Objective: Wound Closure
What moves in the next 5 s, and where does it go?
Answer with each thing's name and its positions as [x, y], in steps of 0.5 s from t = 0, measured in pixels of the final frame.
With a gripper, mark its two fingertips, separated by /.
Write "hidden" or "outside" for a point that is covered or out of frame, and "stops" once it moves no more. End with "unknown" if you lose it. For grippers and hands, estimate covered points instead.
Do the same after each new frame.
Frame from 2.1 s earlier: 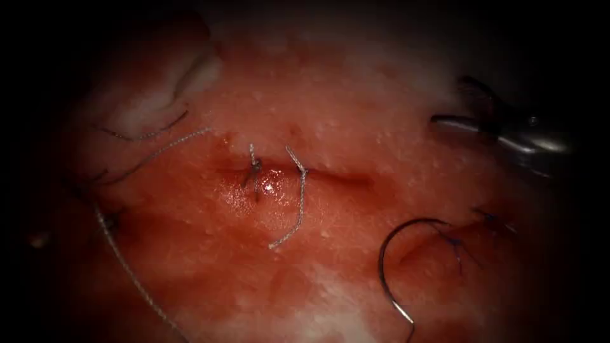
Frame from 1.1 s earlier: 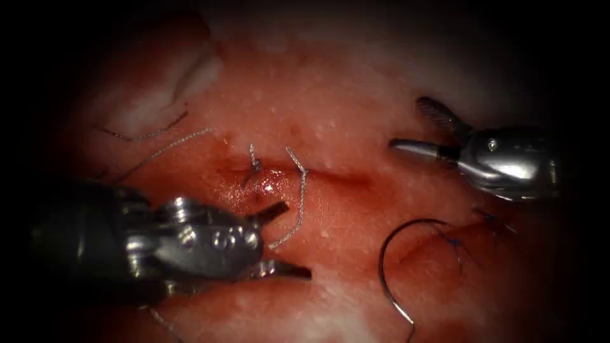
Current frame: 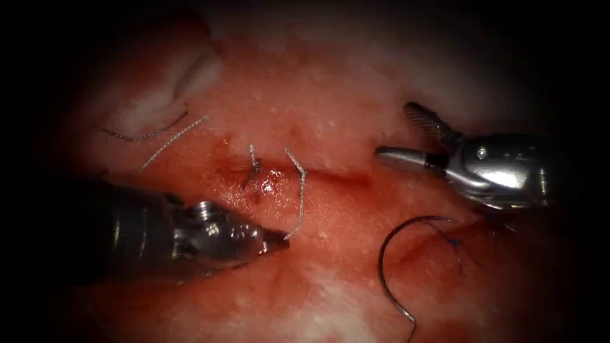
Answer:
long braided suture thread: [95, 276] [107, 278] [107, 278] [107, 282] [106, 283] [103, 287] [98, 277] [98, 240] [99, 212] [95, 210] [95, 210]
short suture snippet: [290, 234] [289, 194] [288, 194] [286, 197] [285, 198] [274, 204] [219, 219] [136, 225] [83, 213] [61, 205] hidden
left gripper: [288, 236]/[289, 244] [280, 194]/[281, 202] [276, 197]/[278, 204] [276, 201]/[278, 208] [275, 202]/[277, 210] [267, 208]/[268, 215] [215, 221]/[216, 228] [132, 215]/[135, 251] [83, 190]/[90, 268] [63, 189]/[69, 267] outside
right gripper: [407, 107]/[376, 152] [325, 147]/[309, 208] [293, 154]/[285, 212] [252, 154]/[259, 213] [246, 172]/[253, 203] [265, 173]/[266, 205] [302, 157]/[294, 217] [309, 157]/[300, 217] stops

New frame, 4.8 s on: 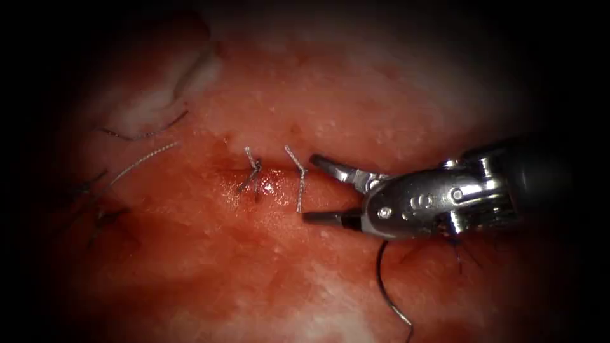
curved suture needle: [398, 263] [398, 263] [398, 263] [398, 263] [398, 263] [398, 263] [398, 263] [400, 262] [408, 260] [415, 261] [414, 261]
short suture snippet: hidden [155, 85] [147, 97] [187, 112] [197, 113] [198, 112] [199, 112] [199, 112] [199, 112] [199, 112] hidden
left gripper: outside [157, 84]/[177, 153] [151, 101]/[173, 157] [170, 79]/[180, 104] [160, 69]/[165, 90] [259, 141]/[266, 201] [342, 202]/[323, 265] [387, 240]/[347, 292] [393, 248]/[353, 289] [397, 236]/[360, 273] [409, 223]/[375, 260]
right gripper: [312, 158]/[303, 218] [312, 159]/[303, 218] [312, 160]/[303, 219] [311, 162]/[301, 220] [315, 161]/[305, 218] [411, 122]/[397, 184] [428, 119]/[413, 181] [421, 124]/[406, 186] stops

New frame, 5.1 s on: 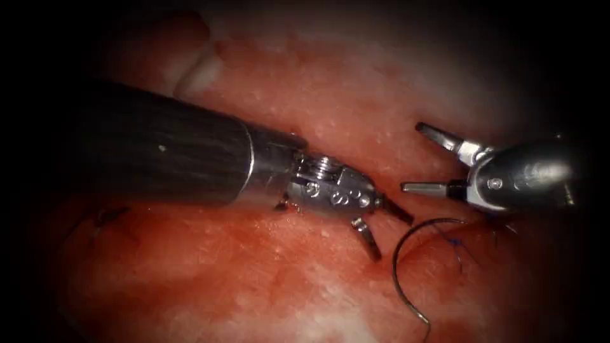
curved suture needle: [414, 261] [414, 261] [417, 262] [420, 263] [407, 248] [381, 212] [354, 177] [339, 166] [325, 156] [318, 155] [321, 161]
long braided suture thread: [95, 210] [95, 210] [95, 210] [95, 210] [133, 224] [228, 261] [290, 281] [289, 275] [287, 270] [289, 267] [298, 266]
left gripper: [412, 221]/[378, 258] [415, 218]/[384, 253] [423, 226]/[392, 257] [428, 236]/[396, 264] [414, 240]/[386, 261] [382, 222]/[365, 237] [353, 199]/[345, 210] [342, 188]/[335, 200] [332, 176]/[325, 190] [325, 176]/[320, 190] [321, 172]/[313, 213]
right gripper: [417, 126]/[401, 187] [419, 125]/[404, 186] [457, 118]/[442, 178] [454, 119]/[440, 179] [457, 115]/[439, 172] [467, 101]/[442, 155] [464, 102]/[437, 150] [427, 123]/[406, 166] [390, 145]/[374, 181] [363, 164]/[356, 185] [366, 168]/[361, 180]

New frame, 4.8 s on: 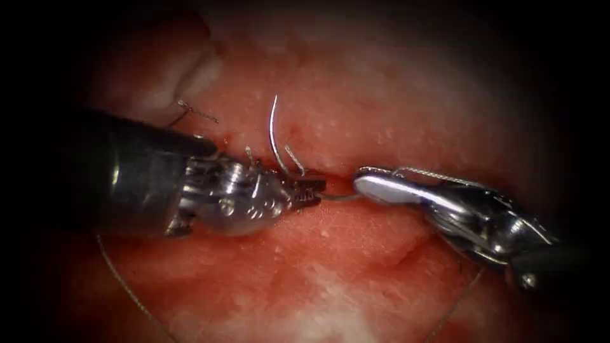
curved suture needle: [317, 164] [328, 157] [309, 166] [287, 174] [265, 175] [263, 174] [262, 172] [266, 169] [285, 171] [326, 167] [374, 146]
long braided suture thread: [291, 267] [313, 265] [363, 272] [408, 269] [429, 248] [428, 250] [428, 252] [404, 217] [383, 164] [401, 136] [423, 110]
left gripper: [324, 186]/[319, 199] [315, 145]/[301, 237] [301, 117]/[292, 213] [285, 109]/[281, 204] [273, 146]/[267, 224] [269, 154]/[265, 202] [265, 163]/[264, 179] [284, 164]/[281, 175] [310, 162]/[306, 171] [319, 155]/[320, 182] [320, 149]/[335, 208]
right gripper: [357, 172]/[354, 184] [379, 159]/[373, 174] [353, 163]/[351, 179] [325, 166]/[327, 185] [300, 170]/[303, 191] [299, 173]/[301, 195] [298, 175]/[300, 198] [316, 150]/[310, 196] [343, 112]/[317, 182] [365, 95]/[332, 154] [399, 87]/[377, 125]

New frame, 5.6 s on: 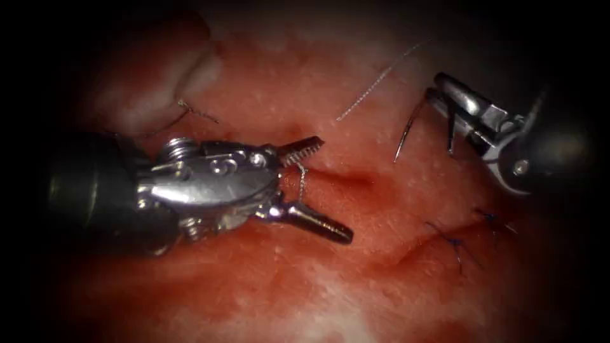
curved suture needle: [428, 121] [366, 131] [362, 132] [358, 135] [353, 141] [346, 146] [340, 153] [335, 165] [341, 164] [343, 144] [342, 127]
long braided suture thread: [448, 81] [421, 81] [419, 81] [416, 81] [414, 82] [410, 83] [407, 85] [401, 88] [400, 83] [391, 70] [380, 58]
left gripper: [322, 142]/[351, 237] [363, 220]/[380, 282] [344, 210]/[361, 264] [336, 213]/[352, 265] [334, 219]/[350, 272] [332, 219]/[348, 272] [331, 219]/[346, 271] [331, 214]/[347, 265] [335, 213]/[350, 263] stops
right gripper: [437, 77]/[428, 92] [367, 89]/[359, 103] [362, 90]/[354, 104] [358, 94]/[351, 108] [353, 99]/[346, 113] [346, 105]/[341, 118] [339, 112]/[334, 125] [328, 129]/[324, 142] [333, 130]/[328, 144] [336, 116]/[331, 130] [334, 100]/[329, 114]

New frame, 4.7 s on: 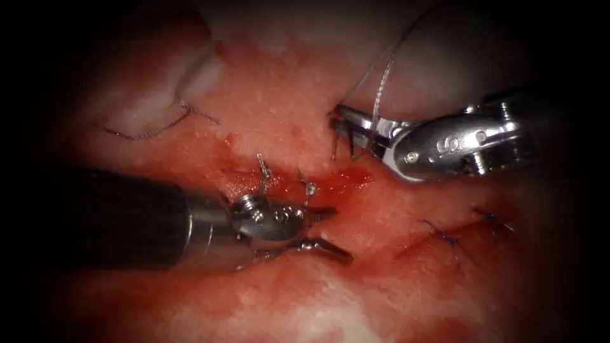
curved suture needle: [344, 135] [340, 122] [332, 117] [324, 107] [325, 111] [327, 116] [330, 116] [340, 112] [342, 123] [342, 141] [335, 171]
long braided suture thread: [387, 65] [375, 53] [356, 46] [342, 41] [342, 43] [343, 44] [345, 43] [350, 37] [351, 41] [360, 38] [356, 47]
right gripper: [336, 110]/[332, 123] [332, 94]/[327, 109] [317, 89]/[313, 102] [310, 72]/[305, 85] [309, 80]/[304, 91] [308, 87]/[303, 98] [312, 90]/[307, 100] [329, 84]/[324, 92] [334, 88]/[330, 97] [335, 101]/[332, 110] [331, 133]/[330, 144]

